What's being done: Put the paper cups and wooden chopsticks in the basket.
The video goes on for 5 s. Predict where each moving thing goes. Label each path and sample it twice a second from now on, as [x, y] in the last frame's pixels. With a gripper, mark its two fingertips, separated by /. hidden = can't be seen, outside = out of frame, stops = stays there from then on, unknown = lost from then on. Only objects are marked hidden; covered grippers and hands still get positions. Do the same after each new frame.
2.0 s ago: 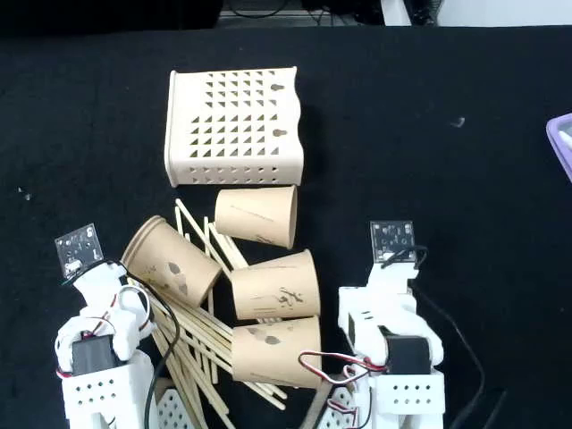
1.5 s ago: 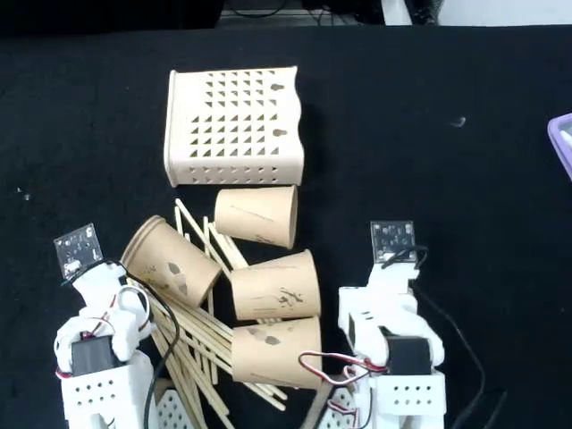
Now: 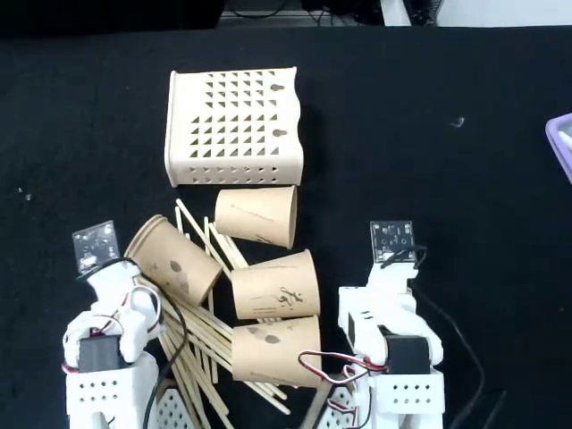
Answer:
beige perforated basket: [234, 127] [234, 127] [234, 127] [234, 127] [234, 127] [233, 127] [221, 122] [184, 109] [134, 97] [114, 93] [112, 96]
nested brown paper cups: [173, 260] [181, 248] [185, 243] stops
left gripper: [139, 295]/[130, 298] [82, 279]/[68, 283] [39, 207]/[17, 221] [68, 165]/[29, 175] [135, 141]/[88, 140] [173, 130]/[133, 121] [153, 132]/[127, 119] [110, 125]/[85, 112] [65, 112]/[40, 101] [71, 104]/[51, 87] [111, 99]/[99, 71]
right gripper: [365, 290]/[375, 290] [371, 235]/[388, 237] [425, 202]/[469, 199] [395, 158]/[439, 155] [342, 160]/[375, 159] [333, 183]/[362, 179] stops

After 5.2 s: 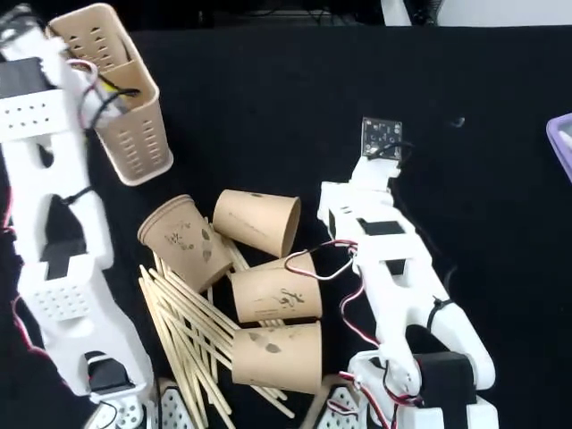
beige perforated basket: [112, 97] [146, 106] [189, 113] [201, 117] [212, 121] [223, 125] [223, 128] [222, 130] stops
left gripper: [127, 97]/[118, 64] [154, 96]/[136, 76] [177, 94]/[154, 88] [175, 103]/[154, 98] [173, 112]/[154, 108] [172, 121]/[154, 118] [170, 120]/[153, 117] [169, 119]/[151, 117] [168, 118]/[150, 116] [133, 145]/[108, 141] [99, 172]/[66, 165]
right gripper: [331, 184]/[359, 181] [331, 184]/[359, 181] [331, 184]/[359, 181] [330, 184]/[359, 181] [329, 185]/[358, 181] [329, 185]/[357, 181] [329, 185]/[357, 181] [329, 185]/[357, 181] [329, 185]/[357, 181] [310, 194]/[336, 188] [292, 204]/[314, 195]

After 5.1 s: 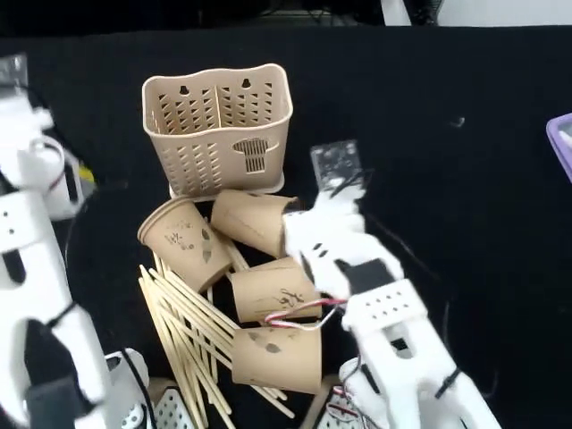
brown paper cup: [254, 223] [249, 223] [245, 224] [240, 224] [240, 224] [239, 222] [261, 204] [345, 212] [338, 226] [366, 174] [357, 108]
left gripper: [92, 177]/[58, 170] [102, 201]/[73, 197] [113, 226]/[88, 225] [123, 250]/[104, 252] stops
right gripper: [288, 206]/[309, 197] [269, 221]/[290, 209] [250, 237]/[272, 222] [231, 252]/[253, 235] [227, 250]/[254, 236] [233, 230]/[248, 225] [267, 214]/[281, 208] [333, 217]/[342, 212] [329, 233]/[339, 225] [343, 188]/[356, 178] [325, 129]/[340, 119]

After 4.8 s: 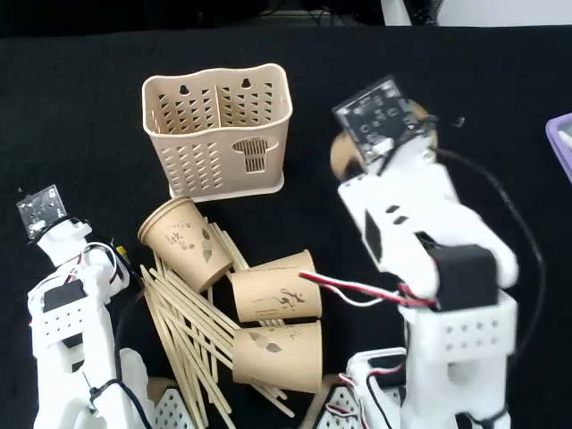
brown paper cup: [382, 143] [318, 55] [265, 80] [250, 107] stops
brown paper cup: [277, 289] [277, 289] [277, 289] [277, 289] [277, 289] [277, 289] [298, 272] [319, 256] [340, 240] [333, 178] [327, 116]
right gripper: [352, 161]/[366, 150] [284, 82]/[300, 72] [232, 92]/[246, 82] [236, 91]/[259, 76] [268, 147]/[291, 125] [290, 282]/[308, 257] [309, 268]/[324, 247] [329, 255]/[339, 237] [349, 241]/[354, 227] [327, 193]/[335, 178] [305, 144]/[317, 129]

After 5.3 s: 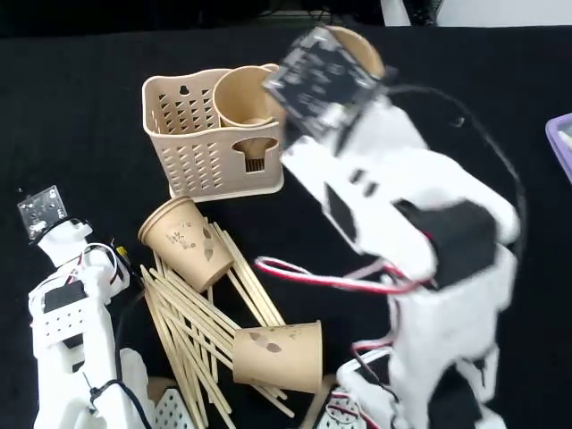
brown paper cup: [324, 79] [287, 84] [251, 89] [250, 101] stops
brown paper cup: [278, 357] [278, 357] [278, 357] [278, 357] [278, 357] [278, 357] [272, 359] [251, 370] [253, 367] [256, 365] [251, 364]
right gripper: [291, 114]/[306, 100] [264, 105]/[279, 91] [236, 96]/[252, 82] [264, 136]/[291, 109] [309, 326]/[317, 299] [305, 350]/[304, 322] [297, 351]/[290, 328] [272, 362]/[265, 338] [275, 361]/[267, 337] [277, 360]/[269, 336] [271, 361]/[263, 337]

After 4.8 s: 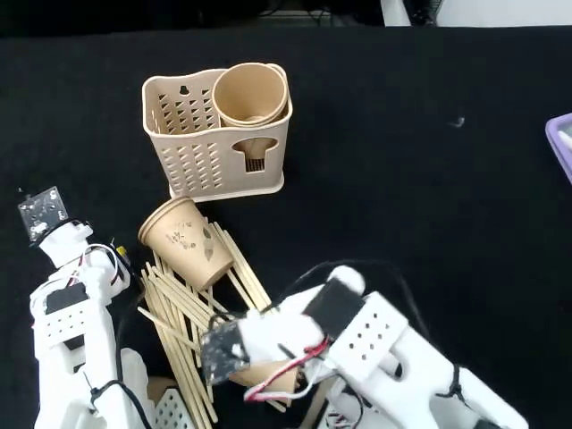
brown paper cup: [257, 364] [241, 365] [234, 369] [233, 364] [231, 361] [230, 369] [233, 379] stops
left gripper: [124, 252]/[105, 254] [124, 252]/[105, 254] [124, 252]/[105, 254] [124, 252]/[105, 254] [124, 252]/[105, 254] [120, 249]/[101, 251] [113, 244]/[95, 248] stops
right gripper: [279, 359]/[270, 336] [259, 364]/[252, 339] [254, 353]/[249, 326] [254, 361]/[253, 334] [253, 375]/[256, 347] [254, 382]/[261, 354] [253, 382]/[256, 352] [252, 371]/[254, 341] [251, 360]/[251, 331] [252, 368]/[251, 340] [255, 380]/[253, 353]

